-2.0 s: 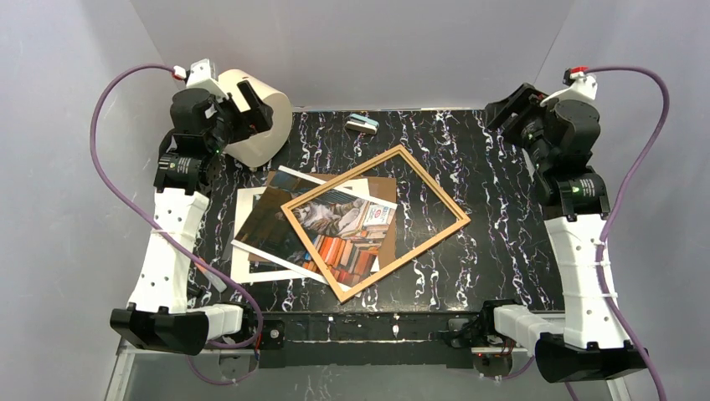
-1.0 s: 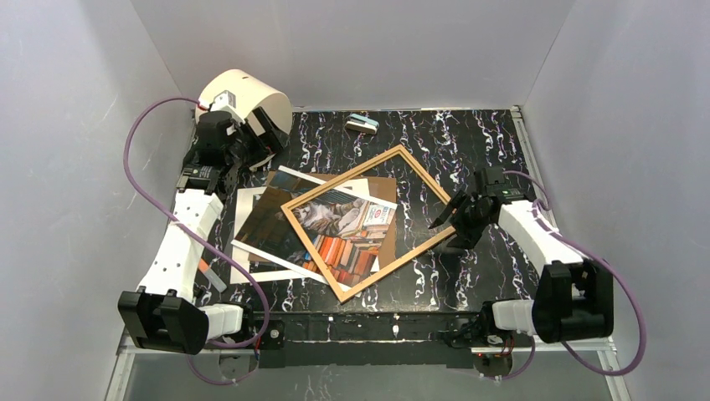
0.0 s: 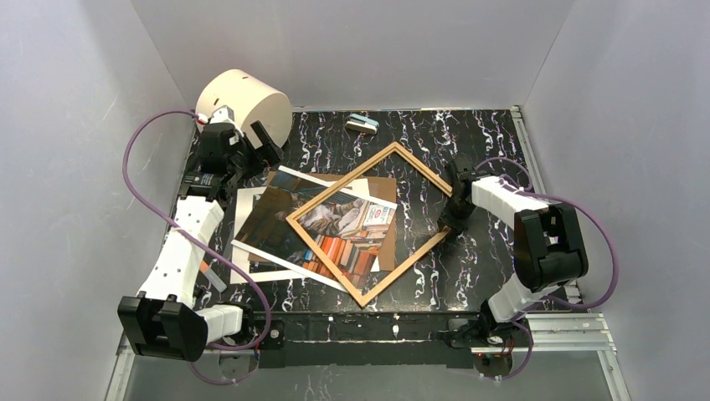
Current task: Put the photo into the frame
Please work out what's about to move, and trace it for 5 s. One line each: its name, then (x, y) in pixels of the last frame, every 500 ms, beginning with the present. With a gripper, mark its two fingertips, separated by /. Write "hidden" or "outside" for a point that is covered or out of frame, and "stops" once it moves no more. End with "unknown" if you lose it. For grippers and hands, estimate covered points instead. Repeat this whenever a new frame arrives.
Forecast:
wooden picture frame: (379, 217) (407, 220) (408, 220) (408, 220) (419, 223) (434, 221) (446, 218) (446, 218) (447, 217) (451, 208) (456, 206)
robot's left gripper: (254, 164)/(280, 148) (261, 200)/(286, 185) (269, 220)/(292, 207) (279, 237)/(293, 229) (278, 243)/(289, 236) (278, 243)/(289, 236) (277, 243)/(289, 236) (277, 240)/(289, 233) stops
robot's right gripper: (443, 231)/(449, 235) (470, 217)/(484, 221) (410, 187)/(436, 195) (341, 198)/(366, 201) (358, 206)/(370, 205) (385, 200)/(392, 198) (380, 194)/(393, 191) (396, 181)/(418, 184) (401, 178)/(411, 180) (400, 176)/(407, 176) (399, 184)/(414, 184)

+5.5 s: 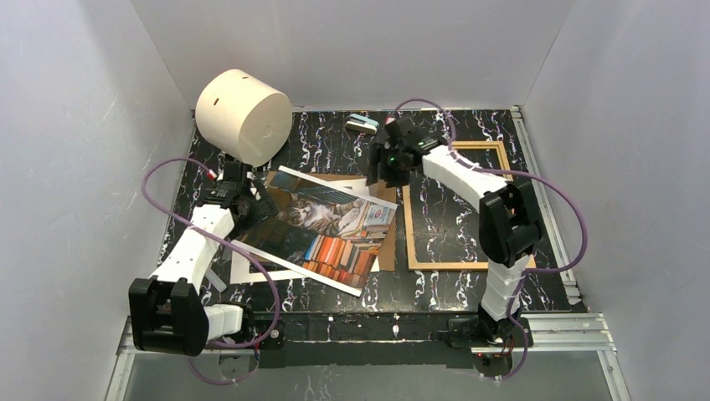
robot's left gripper: (247, 231)/(272, 214) (231, 256)/(253, 232) (230, 234)/(251, 216) (227, 231)/(247, 215) (240, 220)/(253, 206) (300, 199)/(312, 190) (341, 191)/(347, 188) stops
robot's right gripper: (366, 183)/(386, 186) (346, 216)/(371, 209) (358, 219)/(377, 208) (342, 204)/(363, 198) (370, 185)/(387, 188) (368, 187)/(381, 191) (369, 185)/(381, 191) (365, 183)/(377, 191) stops

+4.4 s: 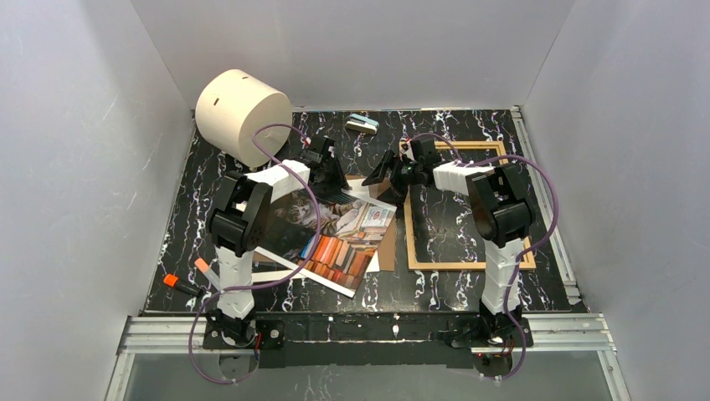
robot's right gripper: (363, 184)/(378, 199) (364, 181)/(377, 197) (366, 176)/(379, 187) (365, 172)/(377, 181) (364, 173)/(374, 185) (365, 174)/(372, 190) (366, 180)/(373, 196) (365, 184)/(374, 202) (360, 182)/(369, 199) (358, 180)/(367, 195) (360, 165)/(372, 179)

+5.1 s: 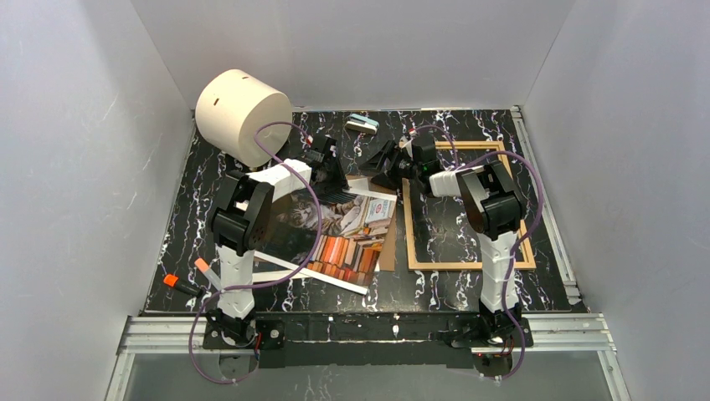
cat and books photo: (318, 228) (316, 228) (314, 227) (314, 227) (314, 227) (314, 227) (318, 225) (338, 213) (341, 203) (337, 207) (335, 215)
clear plastic sheet: (318, 224) (317, 224) (316, 224) (316, 224) (316, 224) (316, 224) (320, 220) (337, 205) (342, 193) (345, 185) (351, 182)
robot's left gripper: (343, 193)/(347, 192) (343, 193)/(347, 192) (343, 194)/(347, 192) (343, 194)/(347, 192) (343, 194)/(347, 192) (343, 194)/(348, 192) (331, 201)/(341, 198) (296, 213)/(317, 204) (278, 223)/(298, 212) (245, 216)/(263, 200) (283, 197)/(300, 184)
robot's right gripper: (360, 166)/(371, 179) (359, 173)/(369, 183) (357, 185)/(367, 202) (361, 186)/(369, 196) (368, 176)/(376, 183) (365, 187)/(368, 190) (365, 181)/(365, 181) (381, 159)/(381, 159) (379, 147)/(379, 147) (383, 128)/(383, 128) (394, 118)/(394, 118)

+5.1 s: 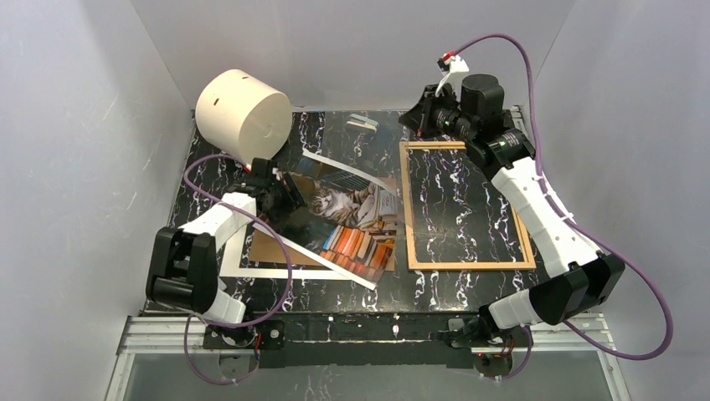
wooden picture frame: (460, 204) (460, 204) (460, 204) (460, 204) (460, 204) (460, 204) (453, 207) (433, 217) stops
cat and books photo: (334, 217) (332, 222) (326, 226) (322, 227) (322, 227) (322, 227) (318, 227) (303, 226) stops
clear plastic sheet: (353, 181) (376, 173) (409, 156) (435, 147) (459, 144) (479, 154) (475, 152) (465, 141) (446, 120) (433, 114) (428, 118)
brown backing board: (325, 220) (322, 221) (314, 226) (312, 227) (312, 227) (312, 227) (310, 227) (299, 226) stops
white mat border: (297, 229) (295, 231) (288, 238) (285, 239) (284, 239) (284, 239) (283, 239) (276, 238) stops
robot's left gripper: (292, 215)/(306, 204) (277, 233)/(291, 223) (259, 249)/(274, 239) (321, 201)/(342, 191) (391, 219)/(410, 216) (410, 223)/(421, 221) (397, 224)/(401, 223) (372, 234)/(379, 233) (365, 197)/(382, 176) (405, 176)/(403, 142) (401, 150)/(396, 136)
robot's right gripper: (401, 117)/(401, 117) (428, 111)/(428, 111) (444, 94)/(444, 94) (456, 78)/(456, 78) (501, 85)/(501, 85) (517, 105)/(517, 105) (513, 109)/(513, 109) (494, 104)/(494, 104) (476, 78)/(476, 78) (463, 70)/(463, 70) (462, 73)/(462, 73)

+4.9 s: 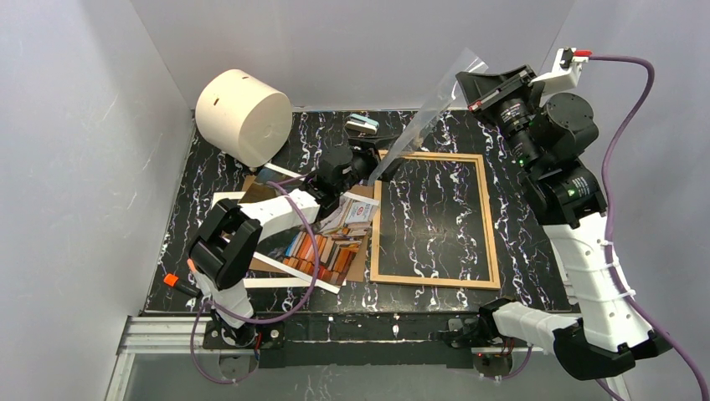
clear plastic sheet: (428, 116) (425, 131) (427, 151) (415, 144) (385, 114) (384, 97) (386, 96) (399, 98) (410, 134) (423, 205) (430, 208)
robot's left gripper: (402, 154)/(396, 135) (391, 142)/(391, 141) (385, 139)/(385, 139) (388, 137)/(388, 137) (373, 100)/(373, 100) (355, 57)/(355, 57) (351, 45)/(351, 45) (349, 54)/(349, 54) (347, 126)/(350, 106) (334, 185)/(349, 169) (347, 195)/(362, 183)
robot's right gripper: (462, 73)/(462, 73) (467, 80)/(467, 80) (483, 104)/(505, 125) (474, 127)/(508, 145) (437, 133)/(458, 151) (438, 115)/(444, 133) (441, 98)/(438, 113) (449, 103)/(446, 108) (447, 138)/(447, 138) (447, 198)/(447, 198) (458, 197)/(458, 197)

